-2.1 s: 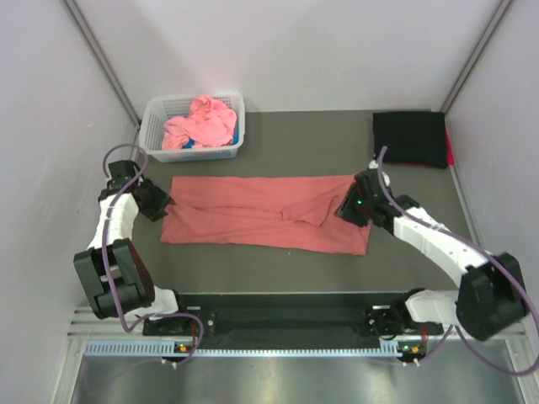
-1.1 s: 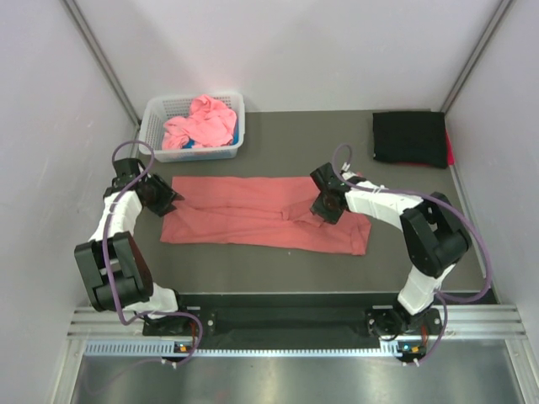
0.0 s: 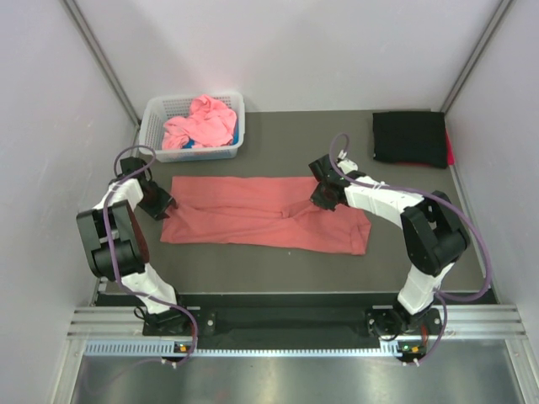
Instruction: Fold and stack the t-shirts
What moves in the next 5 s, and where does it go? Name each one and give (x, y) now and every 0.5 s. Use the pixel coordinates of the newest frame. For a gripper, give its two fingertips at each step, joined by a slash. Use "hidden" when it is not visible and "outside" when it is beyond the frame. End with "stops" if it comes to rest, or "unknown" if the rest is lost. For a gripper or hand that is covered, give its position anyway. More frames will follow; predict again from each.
robot's left gripper: (169, 215)/(175, 208) (174, 210)/(174, 210) (163, 215)/(163, 215) (164, 213)/(166, 212) (195, 192)/(200, 188) (213, 212)/(218, 209) (179, 228)/(183, 225) (171, 238)/(171, 238) (158, 242)/(158, 242) (185, 206)/(185, 206) (171, 207)/(171, 207)
robot's right gripper: (317, 202)/(317, 202) (317, 200)/(317, 200) (316, 193)/(316, 193) (305, 185)/(312, 186) (312, 194)/(321, 195) (350, 232)/(361, 235) (360, 244)/(360, 244) (365, 242)/(365, 242) (367, 245)/(370, 246) (355, 216)/(359, 218) (346, 216)/(350, 217)

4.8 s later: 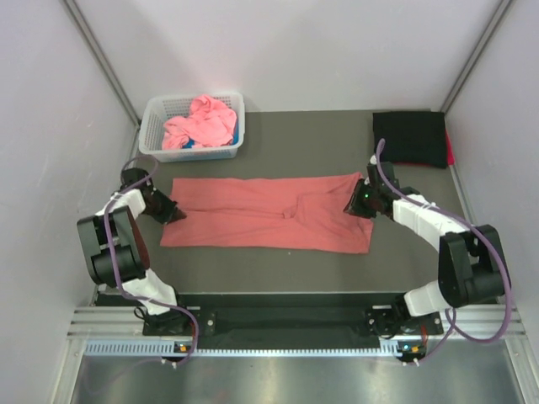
salmon red t-shirt: (269, 213) (269, 213) (269, 213) (269, 213) (269, 213) (269, 213) (269, 213) (269, 213) (269, 212) (270, 203) (273, 189)
robot's left gripper: (184, 215)/(184, 215) (169, 203)/(170, 201) (168, 207)/(174, 202) (174, 206)/(179, 203) (172, 209)/(172, 209) (164, 206)/(166, 204) (197, 194)/(200, 192) (198, 208)/(201, 206) (177, 216)/(180, 213) (155, 188)/(158, 184) (178, 205)/(182, 201)
robot's right gripper: (346, 210)/(350, 212) (348, 217)/(352, 218) (348, 217)/(352, 218) (347, 216)/(351, 217) (349, 217)/(352, 218) (349, 217)/(353, 218) (346, 201)/(355, 207) (340, 191)/(349, 203) (333, 197)/(341, 209) (332, 181)/(342, 190) (326, 144)/(338, 150)

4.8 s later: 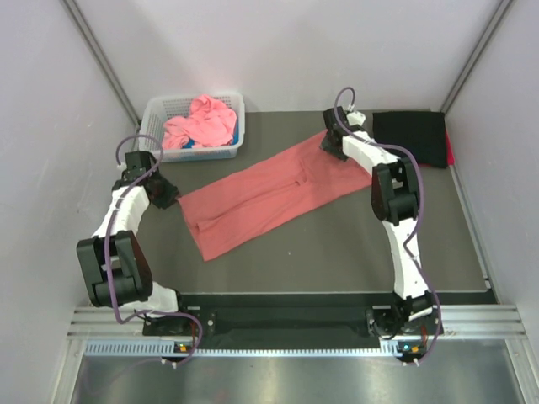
salmon red t-shirt: (273, 190) (274, 187) (274, 187) (272, 188) (264, 195) (262, 197) (262, 197) (264, 197) stops
robot's left gripper: (176, 200)/(179, 196) (173, 211)/(180, 203) (180, 207)/(185, 201) (180, 208)/(180, 208) (172, 226)/(172, 226) (157, 226)/(163, 221) (219, 207)/(223, 205) (242, 245)/(246, 244) (257, 245)/(262, 243) (268, 223)/(275, 221) (261, 246)/(267, 247)
robot's right gripper: (328, 150)/(340, 157) (319, 140)/(331, 145) (315, 145)/(328, 150) (287, 212)/(300, 212) (335, 179)/(347, 185) (349, 162)/(354, 164) (352, 160)/(354, 162) (352, 151)/(353, 152) (348, 142)/(350, 143) (357, 129)/(359, 130) (356, 137)/(360, 141)

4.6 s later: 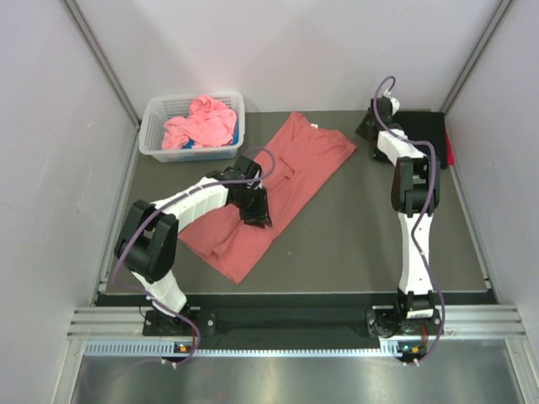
salmon red t-shirt: (268, 195) (268, 195) (268, 195) (268, 195) (272, 192) (282, 187) (282, 187) (282, 187) (282, 187) (282, 187) (287, 192)
robot's left gripper: (265, 227)/(271, 226) (261, 249)/(268, 251) (252, 261)/(260, 263) (248, 269)/(255, 272) (260, 270)/(260, 270) (292, 257)/(292, 257) (293, 227)/(294, 228) (209, 211)/(213, 208) (205, 219)/(209, 216) (206, 214)/(210, 212) (212, 210)/(215, 208)
robot's right gripper: (356, 131)/(360, 133) (354, 140)/(359, 144) (350, 147)/(353, 150) (352, 147)/(353, 148) (352, 140)/(352, 140) (355, 128)/(355, 128) (357, 139)/(364, 145) (301, 205)/(313, 211) (275, 253)/(286, 258) (270, 264)/(281, 269) (289, 274)/(289, 274)

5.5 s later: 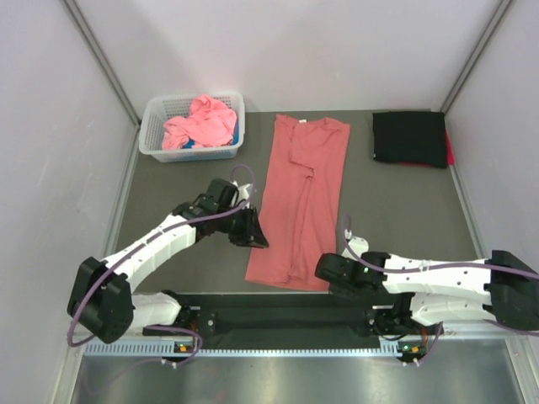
robot's left gripper: (264, 245)/(268, 245) (289, 266)/(295, 267) (299, 264)/(305, 265) (296, 264)/(302, 265) (295, 266)/(301, 267) (297, 266)/(297, 266) (285, 272)/(285, 272) (285, 272)/(289, 272) (256, 260)/(262, 259) (248, 278)/(253, 277) (253, 280)/(253, 280)
robot's right gripper: (332, 288)/(334, 288) (327, 283)/(335, 285) (337, 276)/(346, 278) (340, 275)/(349, 278) (340, 275)/(349, 277) (340, 274)/(349, 276) (336, 275)/(345, 278) (324, 280)/(334, 282) (326, 289)/(333, 290) (323, 291)/(331, 292) (327, 291)/(327, 291)

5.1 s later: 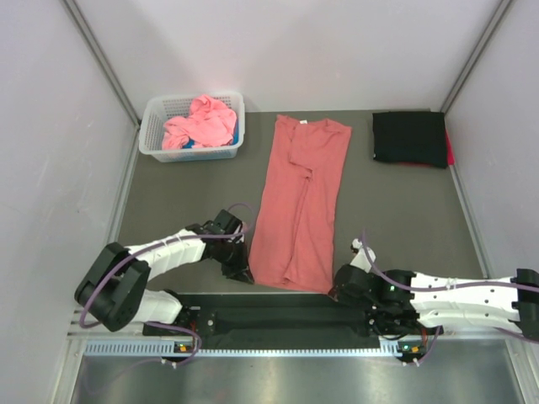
salmon red t-shirt: (300, 205) (302, 207) (302, 207) (304, 209) (305, 200) (306, 188) (307, 177) stops
robot's left gripper: (253, 281)/(253, 281) (249, 281)/(256, 278) (249, 283)/(256, 281) (256, 284)/(256, 284) (262, 271)/(262, 271) (269, 225)/(269, 225) (271, 178)/(271, 178) (276, 164)/(276, 164) (271, 168)/(276, 164) (257, 156)/(263, 153) (261, 204)/(268, 202)
robot's right gripper: (330, 292)/(330, 292) (337, 294)/(337, 294) (338, 294)/(338, 294) (342, 297)/(342, 297) (341, 287)/(341, 287) (351, 240)/(351, 240) (345, 190)/(345, 190) (342, 171)/(342, 171) (342, 166)/(349, 166) (337, 190)/(349, 190) (335, 222)/(346, 223)

